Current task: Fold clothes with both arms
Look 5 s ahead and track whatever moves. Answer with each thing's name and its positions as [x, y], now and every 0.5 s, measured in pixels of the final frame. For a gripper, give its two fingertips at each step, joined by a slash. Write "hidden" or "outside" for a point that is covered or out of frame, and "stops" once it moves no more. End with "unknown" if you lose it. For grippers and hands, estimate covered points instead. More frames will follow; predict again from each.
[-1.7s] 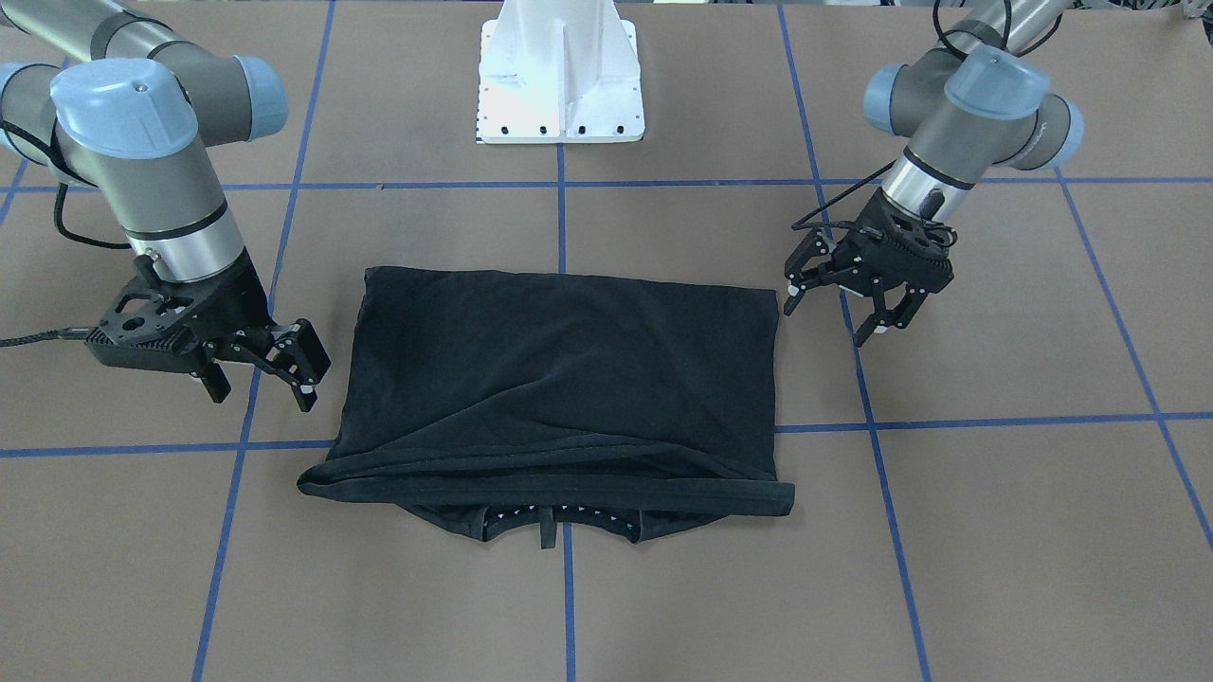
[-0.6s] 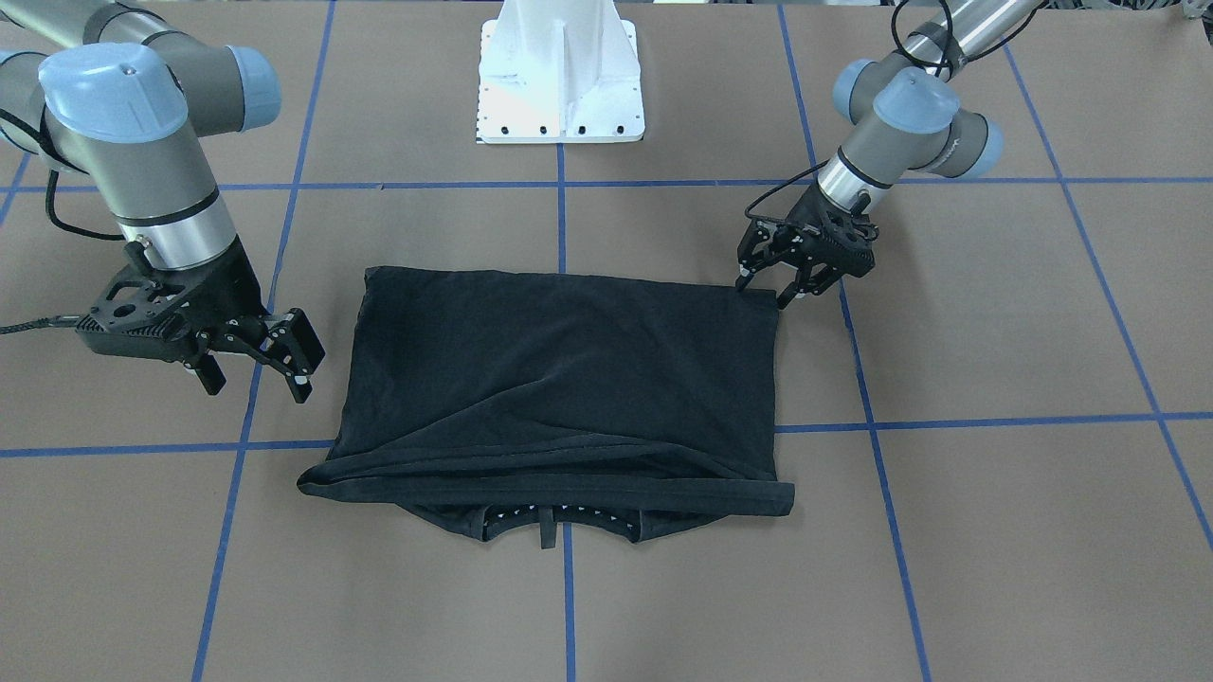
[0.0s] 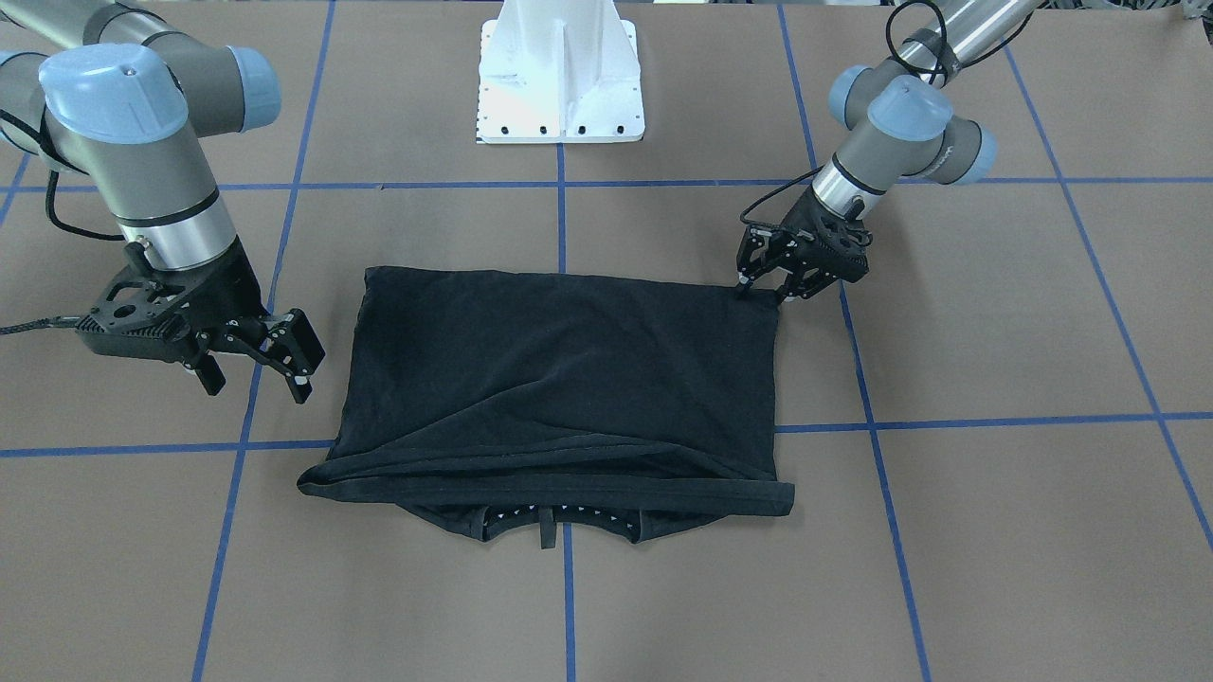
black garment: [561, 402] [579, 406] [613, 418] [683, 447] [751, 475] stops
robot's left gripper: [766, 307]/[738, 295] [751, 295]/[749, 295] [833, 361]/[832, 360] [962, 507]/[960, 506] [1008, 563]/[983, 554] [1077, 544]/[1001, 508] [1086, 526]/[1008, 487] stops
robot's right gripper: [301, 398]/[222, 390] [301, 398]/[222, 390] [305, 396]/[225, 389] [313, 391]/[234, 385] [340, 378]/[261, 375] [427, 403]/[351, 397] [529, 438]/[460, 426] [570, 436]/[515, 424] [578, 437]/[537, 428] [579, 432]/[545, 426] [585, 430]/[552, 424]

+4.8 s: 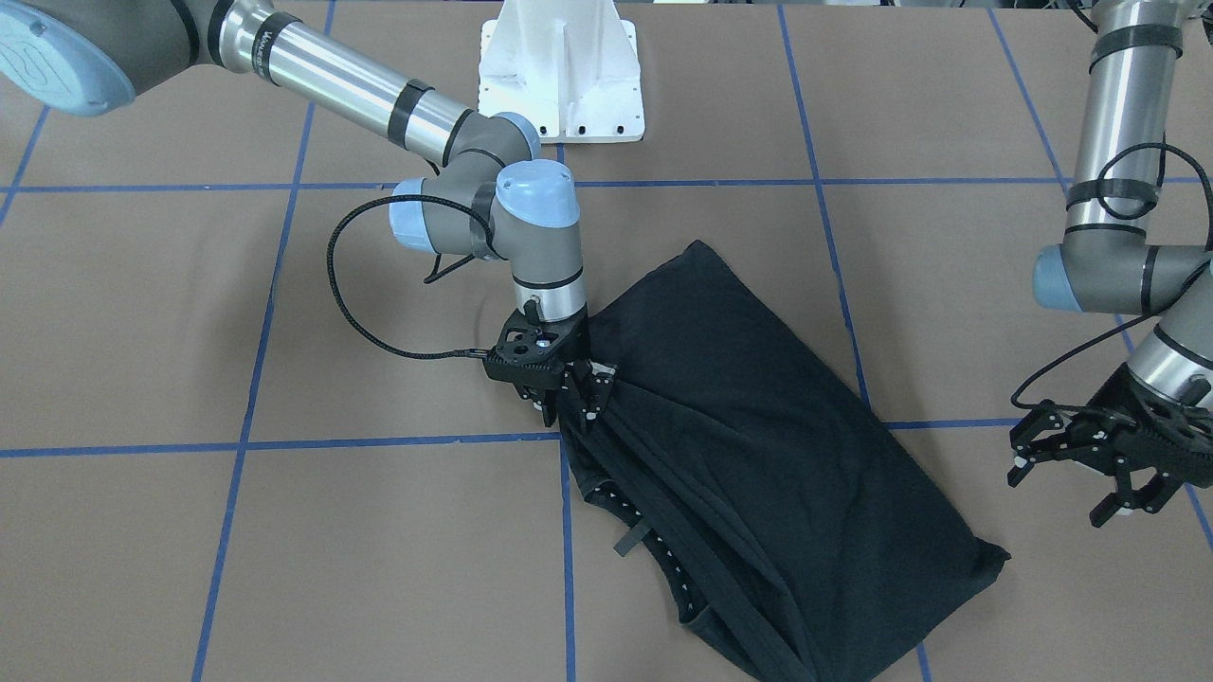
black garment: [751, 475] [747, 471] [743, 467] [732, 458] [688, 421] [664, 401] stops
robot's right gripper: [585, 431]/[550, 425] [584, 429]/[556, 424] [575, 423]/[574, 423] [536, 367]/[535, 366] [516, 285]/[515, 285] [521, 271]/[520, 271] [512, 277]/[499, 276] [526, 262]/[461, 259] [541, 249]/[472, 256] [541, 242]/[479, 262] [551, 233]/[495, 248]

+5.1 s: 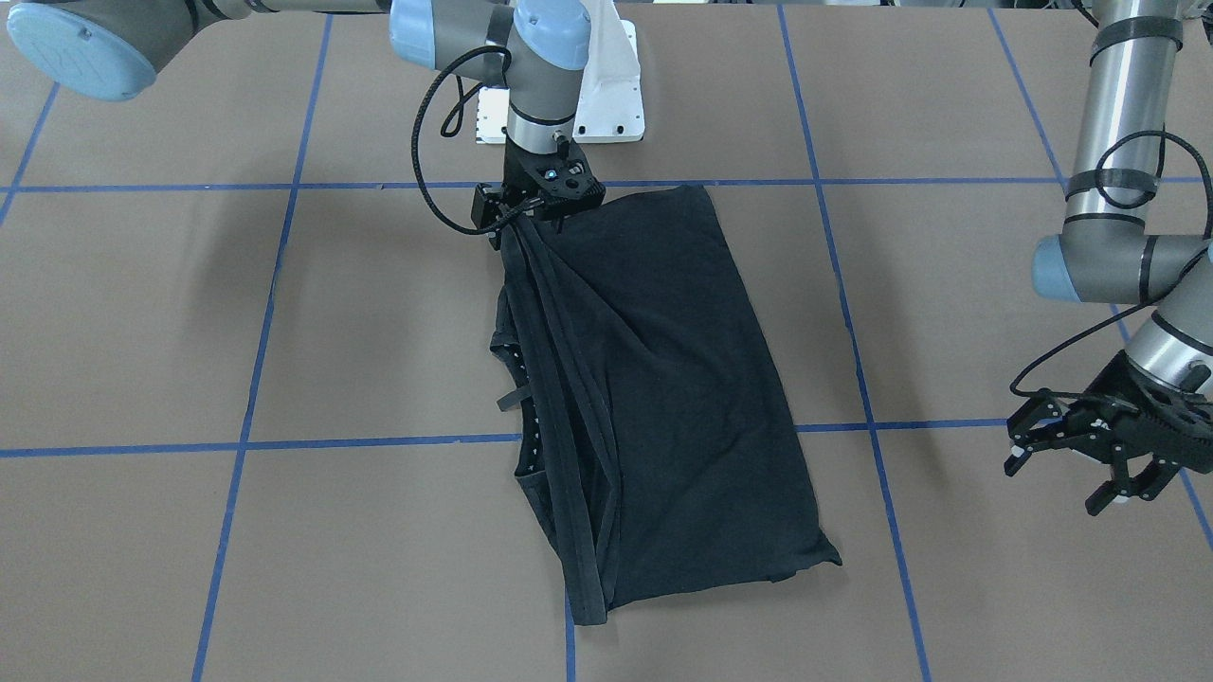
black garment: [660, 400] [660, 400] [660, 400] [660, 400] [660, 400] [658, 399] [650, 395] [641, 391] stops
robot's right gripper: [553, 232]/[497, 247] [543, 247]/[502, 258] [533, 253]/[503, 260] [533, 248]/[503, 255] [528, 248]/[509, 253] [520, 249]/[519, 250] [499, 240]/[499, 240] [460, 237]/[460, 237] [480, 230]/[453, 234] [520, 272]/[453, 279] [520, 323]/[455, 331]

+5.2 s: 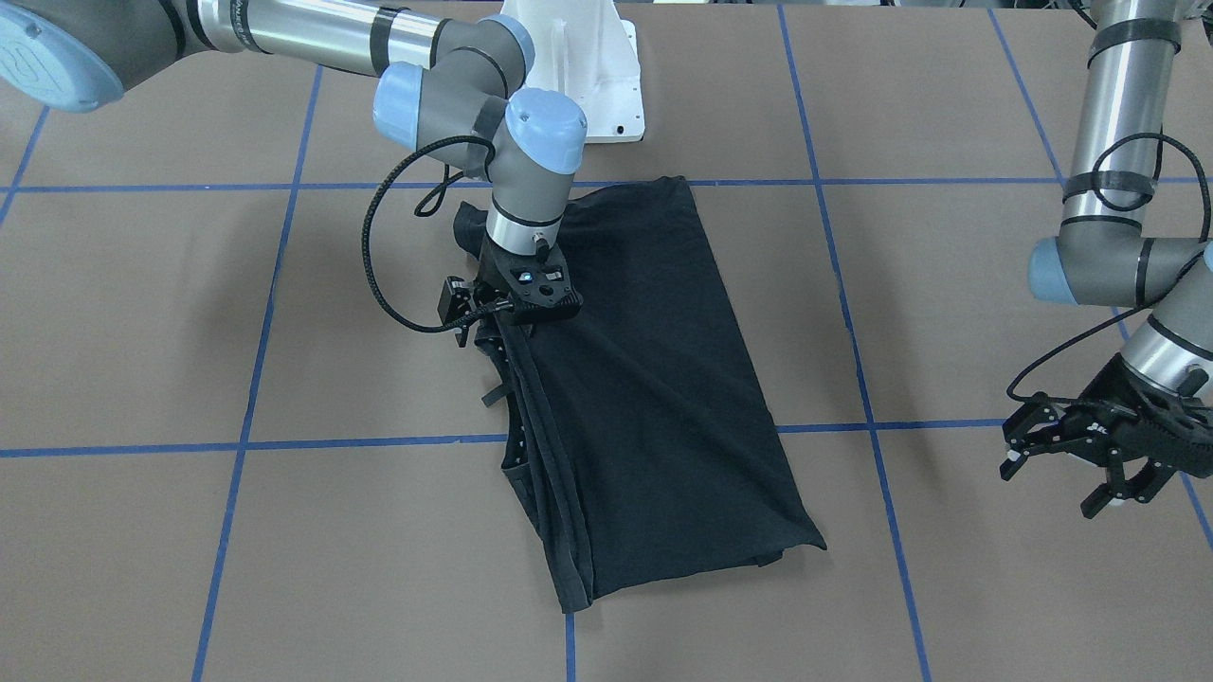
robot's right gripper: [524, 334]/[462, 343] [529, 341]/[469, 350] [514, 344]/[455, 353] [461, 365]/[398, 375] [462, 360]/[394, 372] [517, 366]/[445, 377] [542, 399]/[475, 405] [546, 396]/[480, 402] [539, 402]/[474, 407] [527, 415]/[460, 420] [474, 443]/[404, 448]

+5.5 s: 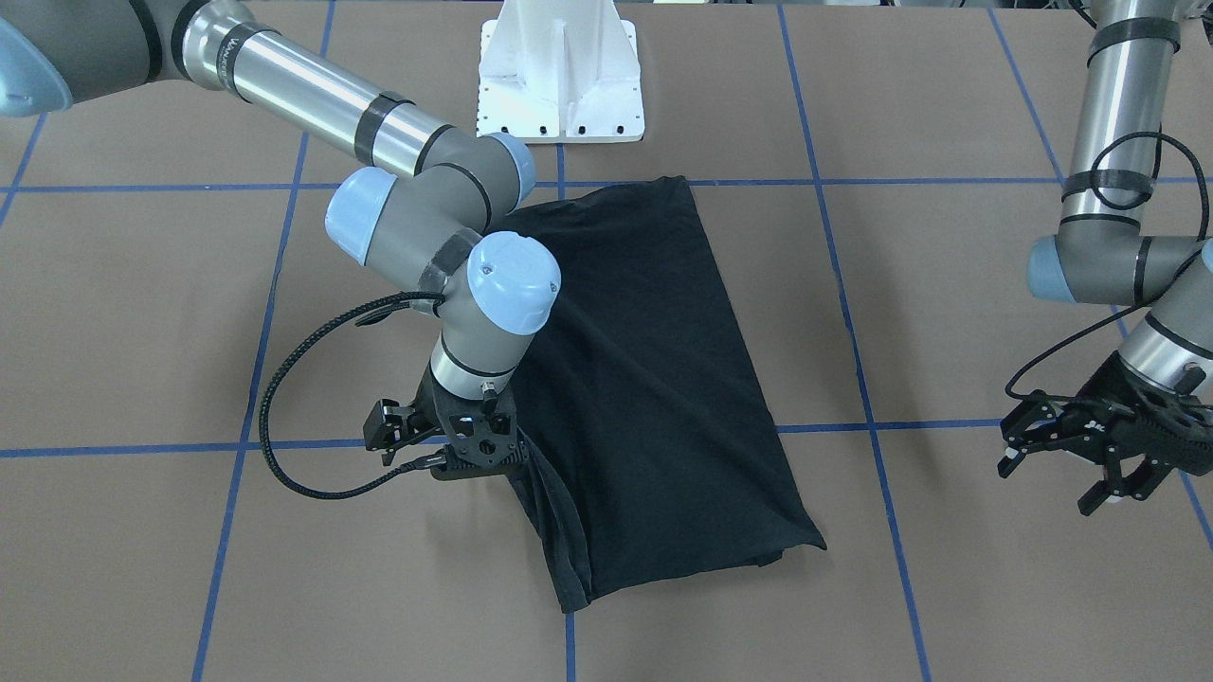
robot's left gripper: [1077, 510]/[1001, 475] [1076, 510]/[1001, 476] [1077, 509]/[1001, 475] [1077, 507]/[1002, 473] [1077, 507]/[1002, 473] [1076, 506]/[1001, 473] [1049, 485]/[976, 452] [925, 386]/[865, 348] [792, 277]/[740, 246] [717, 202]/[665, 187] [706, 205]/[657, 198]
robot's right gripper: [469, 452]/[394, 459] [529, 472]/[453, 477] [570, 486]/[497, 489] [570, 480]/[501, 481] [530, 513]/[459, 513] [462, 561]/[383, 562] [463, 526]/[379, 533] [426, 430]/[344, 445] [385, 335]/[305, 352] [383, 315]/[304, 330] [384, 314]/[306, 330]

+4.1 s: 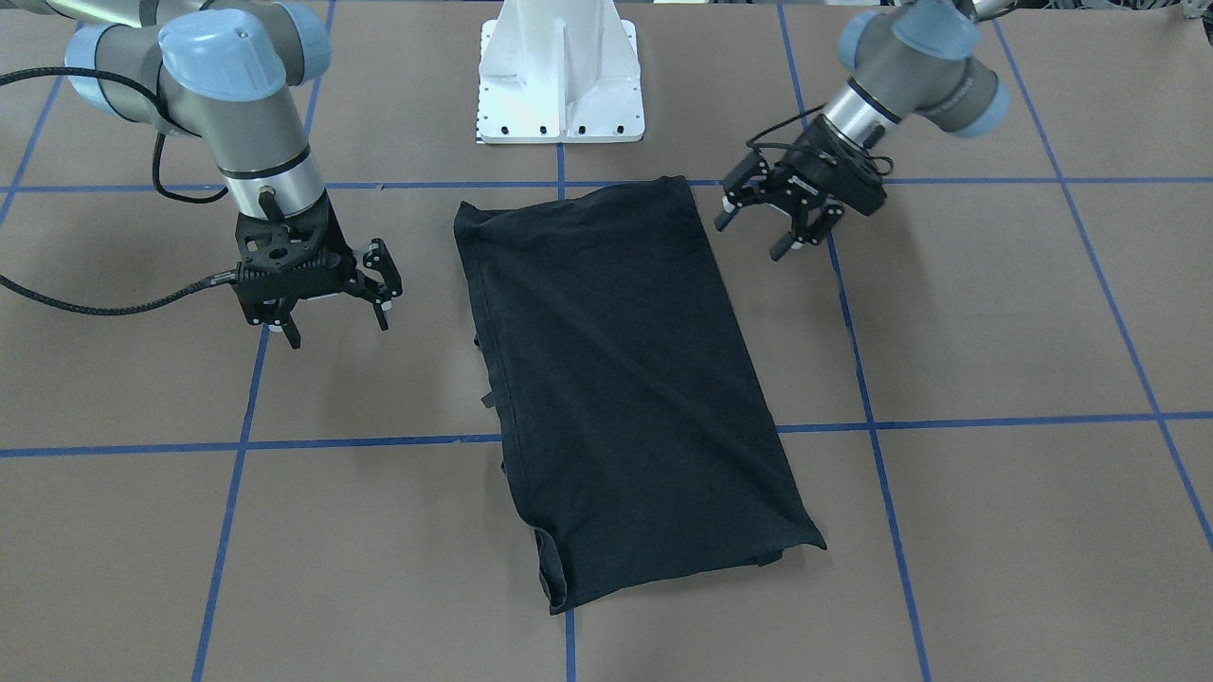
robot's left gripper: [769, 256]/[717, 228] [713, 200]/[661, 188] [705, 206]/[657, 199] [695, 207]/[662, 203] [696, 203]/[662, 199] [695, 198]/[661, 194] [691, 198]/[665, 195] [681, 199]/[679, 198] stops
robot's right gripper: [381, 326]/[301, 343] [383, 314]/[305, 330] [385, 314]/[306, 330] [389, 313]/[310, 329] [390, 312]/[312, 328] [391, 311]/[313, 328] [391, 311]/[314, 328] [394, 310]/[317, 326] [432, 285]/[360, 297] [508, 246]/[449, 243] [524, 233]/[471, 227]

